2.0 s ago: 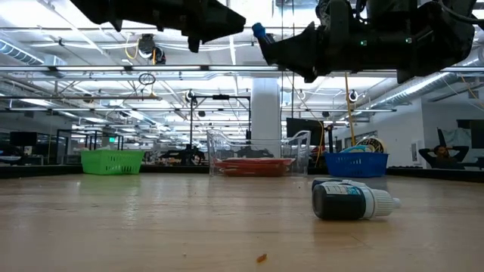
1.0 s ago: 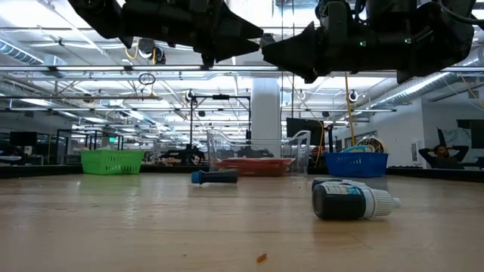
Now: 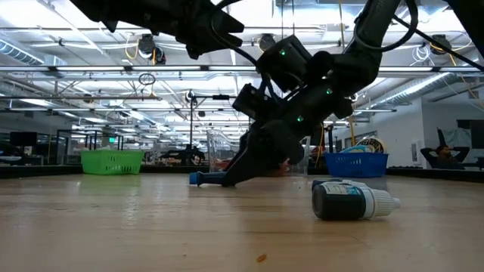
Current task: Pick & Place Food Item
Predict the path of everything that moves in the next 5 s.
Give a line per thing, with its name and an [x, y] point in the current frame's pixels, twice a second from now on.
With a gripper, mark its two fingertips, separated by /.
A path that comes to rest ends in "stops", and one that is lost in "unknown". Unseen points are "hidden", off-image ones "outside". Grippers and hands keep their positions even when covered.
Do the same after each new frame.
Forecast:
dark bottle with blue cap: [213, 178] [213, 178] [259, 139] [271, 94] [275, 49] [278, 13] [279, 14] [280, 15] [280, 16] [280, 17] [235, 34]
robot's left gripper: [241, 42]/[242, 29] [241, 43]/[242, 29] [241, 42]/[242, 29] [245, 24]/[247, 8] [258, 18]/[260, 1] [263, 11]/outside [279, 12]/outside [279, 15]/outside [280, 10]/[281, 3] [279, 8]/[280, 1] [242, 32]/[245, 27]
robot's right gripper: [225, 181]/[224, 178] [226, 179]/[225, 178] [262, 137]/[261, 137] [284, 60]/[284, 64] [278, 15]/[277, 20] [278, 17]/[277, 22] [278, 19]/[276, 24] [278, 20]/[276, 25] [278, 20]/[276, 25] [278, 21]/[275, 29] [283, 24]/[277, 43]

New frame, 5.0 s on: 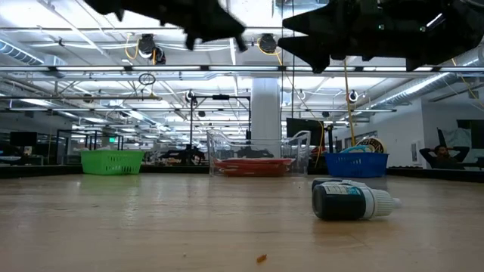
dark bottle with blue cap: [235, 34] [172, 82] [136, 109] [114, 128] [109, 139] [110, 153] [111, 156] hidden hidden hidden hidden
green plastic basket: [112, 162] [112, 162] [112, 162] [112, 162] [112, 162] [111, 160] [115, 159] [120, 161] stops
robot's left gripper: [242, 32]/[245, 27] [177, 81]/[181, 78] [142, 103]/[146, 102] [115, 125]/[121, 124] [111, 143]/[117, 143] [110, 154]/[116, 154] [111, 155]/[117, 155] [110, 151]/[125, 151] [127, 126]/[142, 123] [165, 73]/[170, 62] [179, 59]/[179, 44]
robot's right gripper: [283, 24]/[277, 43] [284, 30]/[281, 46] [284, 30]/[281, 46] [284, 30]/[281, 46] [284, 30]/[280, 46] [284, 30]/[280, 46] [284, 30]/[280, 46] [284, 30]/[280, 46] [284, 32]/[281, 47] [316, 55]/[303, 74] [361, 132]/[336, 141]

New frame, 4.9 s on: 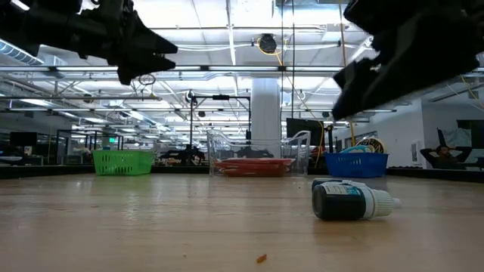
dark bottle with white cap: [336, 187] [328, 187] [321, 186] [315, 186] [319, 185] [320, 185] [321, 185] [312, 177] [264, 60] hidden hidden
labelled bottle with white cap: [342, 194] [333, 195] [324, 195] [317, 196] stops
robot's left gripper: [176, 64]/[177, 49] [187, 55]/[187, 37] [188, 42]/[186, 21] [188, 40]/[185, 20] [188, 40]/[185, 21] [187, 45]/[185, 27] [187, 45]/[185, 27] [187, 46]/[185, 27] [193, 38]/[189, 16] [236, 15]/outside outside
robot's right gripper: [359, 100]/[333, 114] [351, 187]/[333, 186] [305, 165]/[304, 167] [302, 175]/[306, 175] [322, 186]/[321, 184] [309, 183]/[309, 182] [302, 182]/[303, 183] [309, 187]/[308, 187] [224, 48]/[226, 53] outside outside

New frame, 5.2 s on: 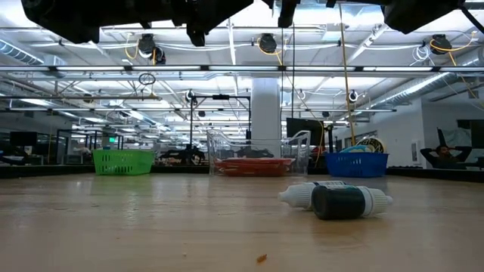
dark bottle with white cap: hidden hidden hidden hidden hidden hidden hidden [281, 57] [278, 52] [274, 46] [271, 43]
robot's left gripper: outside outside outside outside outside outside [253, 0]/outside [254, 31]/[255, 9] [251, 67]/[258, 27] [272, 63]/[284, 24] [278, 65]/[289, 33]
robot's right gripper: outside outside outside outside outside outside outside [273, 53]/[273, 50] [264, 43]/[264, 39] [261, 44]/[262, 40] [263, 47]/[263, 43]

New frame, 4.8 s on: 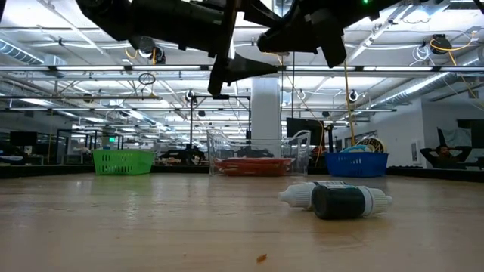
dark bottle with white cap: [271, 42] [271, 45] [272, 51] [219, 59] [150, 100] [134, 128] hidden hidden hidden hidden hidden
robot's left gripper: [276, 68]/[290, 31] [282, 53]/[286, 41] [280, 54]/[283, 46] [226, 62]/[230, 58] [158, 104]/[162, 102] [139, 131]/[144, 131] [132, 147]/[143, 146] [164, 112]/[174, 107] [178, 64]/[182, 51] stops
robot's right gripper: [262, 46]/[262, 41] [263, 48]/[263, 43] [282, 13]/[291, 7] [324, 25]/[330, 29] [313, 59]/[320, 56] [297, 68]/[304, 69] [297, 68]/[304, 69] [297, 67]/[302, 69] [330, 101]/[309, 109] [328, 133]/[293, 143] [379, 147]/[323, 152]

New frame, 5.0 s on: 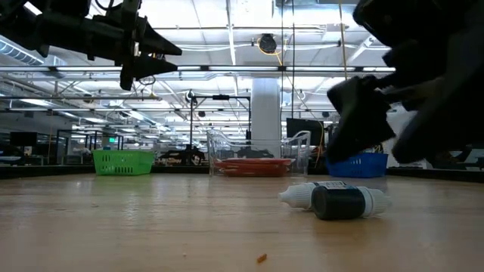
dark green bottle with white cap: [350, 202] [350, 202] [352, 203] [348, 199] [329, 176] [287, 126] [260, 93] [256, 88] [253, 83] [249, 76] [244, 70]
robot's left gripper: [178, 66]/[182, 52] [178, 66]/[182, 52] [178, 66]/[182, 52] [178, 66]/[182, 51] [178, 66]/[182, 51] [188, 77]/[191, 57] [222, 98]/[228, 76] [261, 95]/[269, 73] [265, 91]/[273, 69] [267, 86]/[271, 76] [261, 68]/[263, 62]
robot's right gripper: [379, 147]/[323, 152] [403, 186]/[350, 180] [409, 209]/[351, 200] [362, 209]/[339, 205] [334, 151]/[323, 149] [275, 95]/[273, 92] [258, 95]/[258, 92] [257, 93]/[257, 90] [253, 83]/[253, 80] [253, 84]/[254, 80] [266, 63]/[270, 58]

